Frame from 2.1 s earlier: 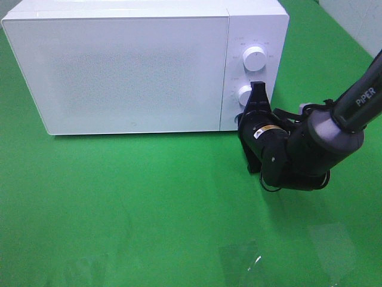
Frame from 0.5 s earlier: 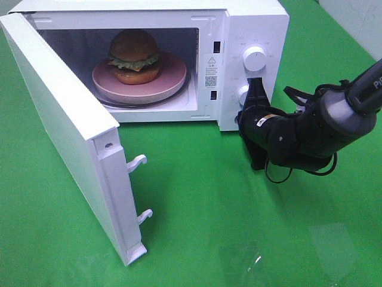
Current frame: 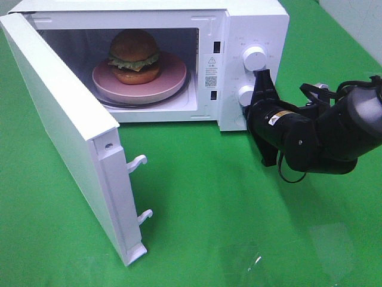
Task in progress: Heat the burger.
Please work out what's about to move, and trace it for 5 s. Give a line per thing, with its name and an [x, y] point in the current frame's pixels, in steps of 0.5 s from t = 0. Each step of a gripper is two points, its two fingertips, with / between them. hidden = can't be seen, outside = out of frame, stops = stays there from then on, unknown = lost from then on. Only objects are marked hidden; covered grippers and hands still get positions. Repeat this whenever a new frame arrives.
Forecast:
right gripper: [247, 112]/[248, 115] [236, 130]/[238, 132] [242, 138]/[244, 140] [261, 159]/[263, 161] [283, 174]/[286, 173] [295, 168]/[302, 157] [298, 168]/[308, 145] [301, 168]/[314, 134] [283, 160]/[294, 121] [239, 140]/[244, 103] [206, 128]/[209, 92]

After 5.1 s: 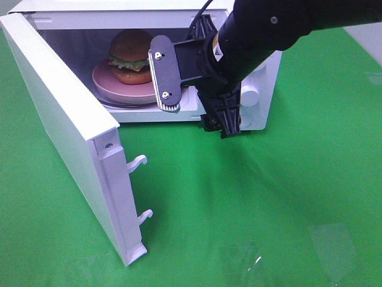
pink plate: [140, 77] [140, 77] [140, 77] [140, 77] [140, 77] [140, 77] [139, 77] [138, 78] [137, 81] [139, 89] [146, 95]
burger: [134, 57] [134, 57] [134, 57] [134, 57] [134, 57] [134, 57] [134, 57] [133, 57] [128, 61] [122, 70] [124, 78]
right gripper: [200, 126]/[203, 90] [174, 123]/[175, 85] [164, 120]/[166, 83] [153, 117]/[156, 82] [143, 115]/[146, 80] [140, 121]/[143, 87] [138, 119]/[142, 90] [138, 106]/[141, 94] [141, 105]/[142, 97] [153, 111]/[154, 103] [165, 117]/[166, 109]

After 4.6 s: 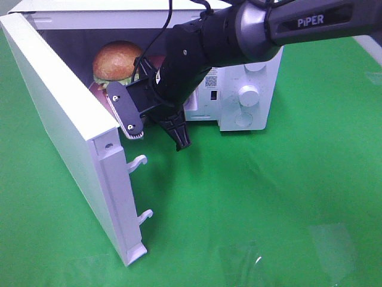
pink plate: [139, 91] [148, 96] [156, 101] [173, 113] [188, 122] [208, 130] [234, 139] [274, 138] [318, 134] [350, 143] [381, 152]
burger: [121, 72] [125, 80] [129, 88] [145, 97] [162, 101] [180, 105] [206, 110] [249, 104] [283, 94] hidden hidden
right gripper: [155, 112]/[157, 105] [167, 118]/[169, 110] [179, 123]/[180, 115] [195, 137]/[197, 130] [212, 151]/[214, 144] [235, 167]/[237, 159] [259, 188]/[259, 177] [287, 196]/[286, 181] [322, 188]/[323, 173] [352, 188]/[353, 176] [381, 188]/[381, 179]

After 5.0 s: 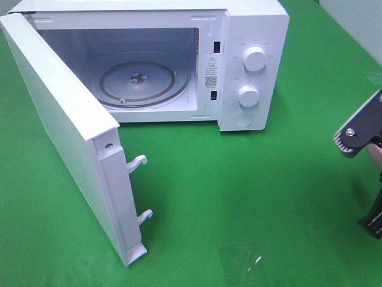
pink plate: [381, 152] hidden hidden hidden [381, 197] stops
right gripper: [381, 188]/[381, 179] [381, 206]/[381, 198] [381, 202]/[381, 194] [381, 206]/[381, 188] [353, 188]/[366, 185] outside outside outside outside outside outside

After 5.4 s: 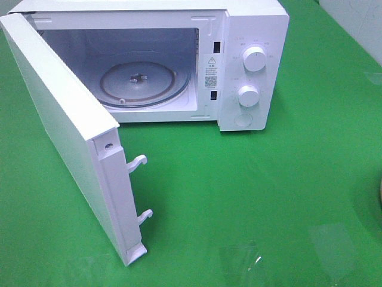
white microwave door: [72, 129] [72, 129] [72, 129] [72, 129] [72, 129] [72, 129] [72, 129] [72, 129] [81, 123] [110, 103] [124, 80]
left gripper: outside outside outside outside outside outside outside outside [35, 123]/[33, 93] [71, 114]/[68, 86] [110, 101]/[102, 76]

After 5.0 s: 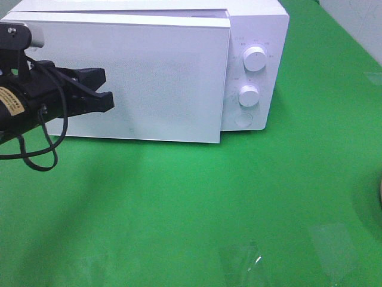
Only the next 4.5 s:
left gripper: [112, 100]/[104, 75] [146, 88]/[135, 68] [173, 85]/[160, 65] [195, 83]/[181, 64] [208, 81]/[187, 62] [189, 92]/[164, 67] [136, 119]/[122, 83] [83, 146]/[80, 98] outside outside

